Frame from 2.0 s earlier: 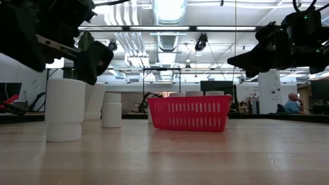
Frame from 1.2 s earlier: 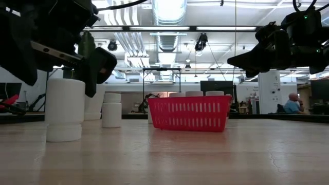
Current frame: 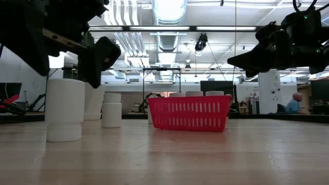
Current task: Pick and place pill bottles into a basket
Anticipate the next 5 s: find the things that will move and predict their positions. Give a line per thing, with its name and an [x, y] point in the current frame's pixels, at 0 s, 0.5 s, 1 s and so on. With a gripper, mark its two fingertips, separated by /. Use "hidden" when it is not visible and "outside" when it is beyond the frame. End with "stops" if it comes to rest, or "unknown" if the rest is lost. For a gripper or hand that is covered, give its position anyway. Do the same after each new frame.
white pill bottle: [65, 109] [65, 109] [65, 109] [65, 109] [67, 109] [67, 109] [67, 109] [67, 109] [69, 109] [72, 104] [81, 82]
robot's left gripper: [94, 83]/[47, 72] [95, 75]/[48, 62] [95, 70]/[49, 56] [94, 86]/[46, 74] [95, 91]/[51, 84] [93, 91]/[47, 82] [90, 96]/[44, 88] [91, 101]/[45, 94] [89, 100]/[52, 94] [85, 99]/[58, 94] [94, 72]/[71, 67]

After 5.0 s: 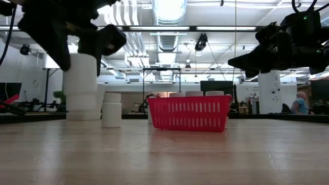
white pill bottle: [81, 82] [100, 39] [112, 22] [122, 7] [124, 3] [124, 1] [123, 2] [121, 7] stops
robot's left gripper: [94, 72]/[71, 67] [107, 32]/[94, 27] [120, 15]/[112, 15] outside outside outside outside [120, 1]/[116, 4] stops
robot's right gripper: [227, 63]/[227, 63] [228, 63]/[228, 63] [225, 57]/[225, 57] [219, 39]/[219, 39] [186, 38]/[186, 38] [183, 36]/[183, 36] [184, 36]/[184, 36] [184, 15]/[184, 15] [186, 11]/[186, 11] [186, 16]/[186, 16] [184, 8]/[184, 8]

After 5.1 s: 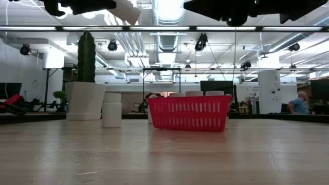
white pill bottle: [121, 8] [121, 8] [124, 3] [125, 0] [126, 0] [126, 0] [126, 0] hidden hidden hidden hidden
robot's left gripper: outside/[116, 3] outside/[116, 2] outside outside outside outside outside outside outside outside outside
robot's right gripper: [184, 7]/[184, 7] [183, 15]/[183, 12] [184, 24]/[185, 14] [173, 28]/[174, 13] [155, 18]/[158, 0] [150, 9]/outside [145, 0]/outside outside outside outside outside

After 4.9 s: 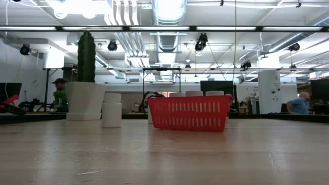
white pill bottle: hidden hidden hidden hidden hidden hidden hidden hidden hidden [184, 19] [203, 32]
robot's right gripper: outside outside outside outside outside outside outside outside outside [193, 5]/[189, 9] [212, 24]/[206, 30]

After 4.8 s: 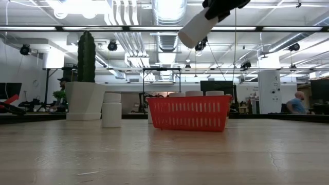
white pill bottle: [198, 28] [210, 39] [216, 46] [220, 57] [215, 67] [215, 71] [214, 74] [214, 79] [215, 85] [216, 90] [216, 92]
robot's left gripper: outside outside outside [99, 2]/outside [99, 4]/outside stops
robot's right gripper: [206, 19]/[200, 24] [217, 28]/[211, 35] [223, 36]/[217, 42] [226, 45]/[219, 52] [221, 55]/[214, 61] [219, 61]/[213, 66] [217, 62]/[211, 67] [221, 76]/[215, 79] [221, 79]/[215, 83] [220, 80]/[214, 85] [220, 81]/[214, 85]

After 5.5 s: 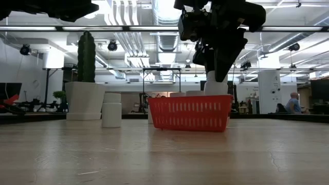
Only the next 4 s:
white pill bottle: [216, 92] [211, 87] [213, 92] [214, 96] [215, 100] [216, 103] [215, 105] stops
robot's right gripper: [219, 81]/[213, 86] [215, 76]/[209, 81] [217, 81]/[211, 86] [220, 89]/[213, 94] [220, 90]/[213, 95] [219, 90]/[212, 95] [220, 89]/[212, 95] [217, 81]/[209, 88] [201, 62]/[194, 68]

